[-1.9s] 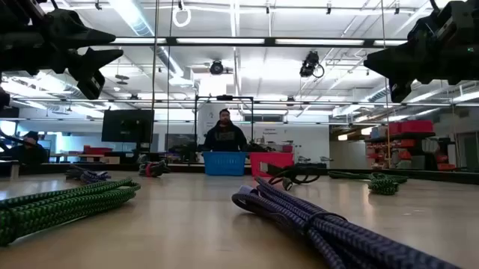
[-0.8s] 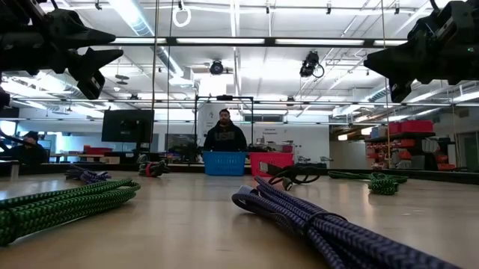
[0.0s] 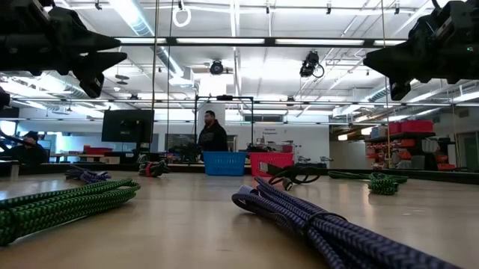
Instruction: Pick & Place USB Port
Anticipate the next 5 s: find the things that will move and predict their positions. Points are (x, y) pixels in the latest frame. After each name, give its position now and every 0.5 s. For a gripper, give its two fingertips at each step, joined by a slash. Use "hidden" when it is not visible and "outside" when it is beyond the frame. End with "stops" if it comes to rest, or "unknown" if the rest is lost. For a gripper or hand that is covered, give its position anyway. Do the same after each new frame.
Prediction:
purple braided cable bundle: (88, 175) (88, 175) (88, 175) (88, 175) (88, 175) (88, 175) (88, 175) (86, 176) (77, 172) (196, 70) (212, 41)
robot's left gripper: (126, 56)/(120, 44) (131, 59)/(127, 48) (145, 90)/(146, 83) (122, 127)/(116, 125) (92, 157)/(79, 157) (98, 167)/(84, 168) (103, 166)/(80, 168) (93, 180)/(69, 184) (78, 186)/(75, 187) (221, 72)/(221, 72) (213, 23)/(214, 22)
robot's right gripper: (365, 58)/(363, 63) (363, 62)/(361, 68) (360, 68)/(359, 72) (360, 72)/(359, 77) (361, 72)/(360, 77) (361, 68)/(360, 73) stops

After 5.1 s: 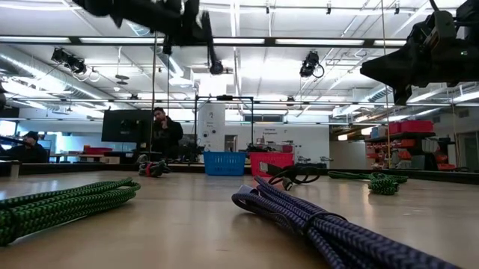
purple braided cable bundle: (209, 40) (219, 101) (220, 114) (222, 128) (222, 144) hidden hidden hidden hidden hidden hidden
robot's left gripper: (213, 42)/(214, 41) (223, 105)/(224, 104) (227, 115)/(229, 114) (224, 125)/(225, 124) (224, 138)/(225, 137) (219, 143)/(225, 140) (225, 139)/(232, 134) (159, 142)/(152, 139) (161, 152)/(147, 154) (165, 159)/(152, 163) (158, 172)/(146, 177)

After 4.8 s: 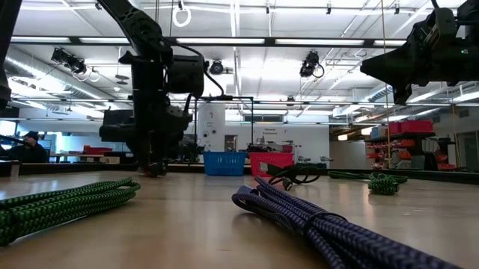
black cable with red strap: (153, 169) (146, 168) (203, 117) (257, 59) (271, 33) (275, 20) (271, 19) (270, 18) (269, 17) (269, 17) (273, 25)
robot's left gripper: (159, 167)/(145, 172) (152, 173)/(150, 175) (203, 138)/(204, 136) (264, 55)/(264, 52) (278, 20)/(278, 16) (284, 4)/outside (270, 11)/(270, 8) (272, 7)/(272, 3) (274, 4)/outside (273, 3)/outside (272, 12)/outside
robot's right gripper: (361, 65)/(360, 70) (361, 66)/(360, 70) (361, 66)/(360, 70) (361, 57)/(360, 61) (332, 18)/(331, 22) (283, 7)/(283, 12) (280, 2)/(280, 10) outside/(280, 0) outside outside (273, 1)/(273, 2)

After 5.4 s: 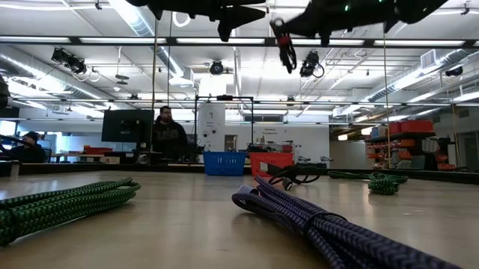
black cable with red strap: (284, 46) (276, 94) (267, 125) (270, 136) hidden hidden hidden hidden hidden hidden hidden
green braided cable bundle: (367, 177) (367, 177) (367, 177) (367, 177) (367, 177) (367, 177) (367, 177) (367, 177) (366, 177) (364, 177) (344, 163)
robot's left gripper: (266, 10)/outside (267, 7)/outside (265, 12)/outside (265, 14)/outside (265, 14)/outside (261, 26)/(261, 13) (259, 31)/(259, 19) (257, 34)/(257, 22) stops
robot's right gripper: (282, 31)/(282, 31) (272, 79)/(272, 79) (261, 115)/(262, 115) (263, 125)/(264, 125) (265, 129)/(270, 131) (257, 120)/(263, 126) (302, 130)/(304, 132) (354, 151)/(355, 149) (379, 171)/(381, 170) (376, 182)/(379, 182) (371, 179)/(371, 179)

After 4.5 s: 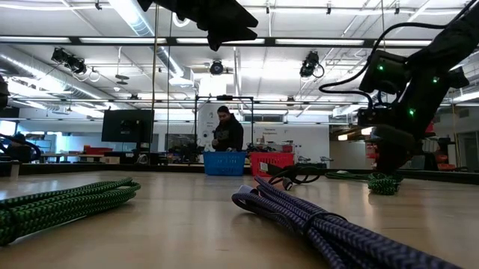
green braided cable bundle: (364, 177) (344, 163) (318, 71) hidden hidden hidden (249, 24) (228, 64) (219, 100) (222, 126) (225, 142)
robot's left gripper: (257, 35)/(257, 23) (257, 35)/(257, 23) (257, 36)/(257, 25) outside outside outside (261, 6)/(262, 5) (230, 82)/(231, 81) (221, 107)/(223, 106) (231, 134)/(233, 134) (224, 148)/(226, 148)
robot's right gripper: (376, 182)/(379, 182) (371, 179)/(371, 179) (335, 85)/(335, 85) outside outside outside outside outside outside/(287, 5) (275, 16)/(274, 23) (275, 17)/(274, 24)

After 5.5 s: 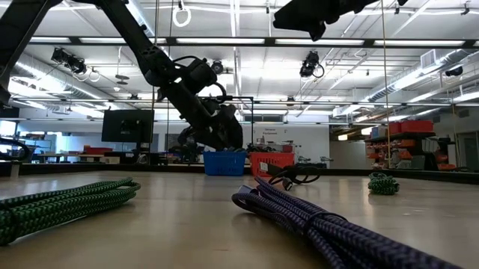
black cable bundle: hidden hidden hidden hidden hidden hidden hidden hidden (189, 10) (257, 7) (263, 10)
robot's left gripper: (223, 149)/(229, 147) (245, 111)/(247, 103) (122, 107)/(119, 96) outside outside outside outside outside (198, 12)/(198, 11) outside outside
robot's right gripper: (275, 19)/(275, 26) (288, 58)/(287, 64) (285, 54)/(284, 60) (283, 46)/(282, 54) (283, 45)/(281, 52) (284, 43)/(282, 50) (284, 43)/(282, 50) (284, 43)/(282, 50) outside/(271, 8) outside outside

